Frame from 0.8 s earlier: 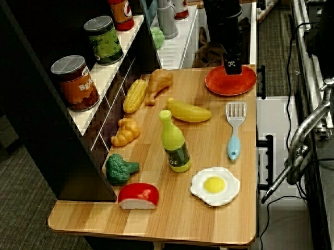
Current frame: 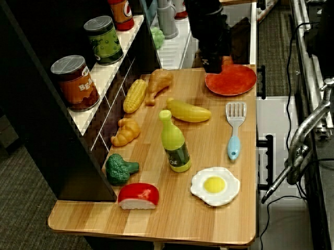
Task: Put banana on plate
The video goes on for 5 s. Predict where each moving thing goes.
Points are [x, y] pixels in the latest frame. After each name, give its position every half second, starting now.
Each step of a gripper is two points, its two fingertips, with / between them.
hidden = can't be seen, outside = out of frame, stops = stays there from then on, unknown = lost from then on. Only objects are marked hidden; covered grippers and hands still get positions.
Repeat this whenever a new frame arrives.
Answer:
yellow banana: [189, 111] [189, 111] [189, 111] [189, 109] [189, 98] [190, 86] [202, 76] [232, 67] [247, 59] [239, 53] [236, 69]
black robot gripper: [213, 72]/[225, 54] [196, 88]/[209, 70] [188, 101]/[200, 83] [183, 109]/[194, 92] [185, 104]/[195, 87] [187, 99]/[195, 82] [201, 92]/[207, 75] [232, 82]/[235, 66] [248, 74]/[249, 58] [240, 67]/[242, 52] [237, 81]/[239, 65]

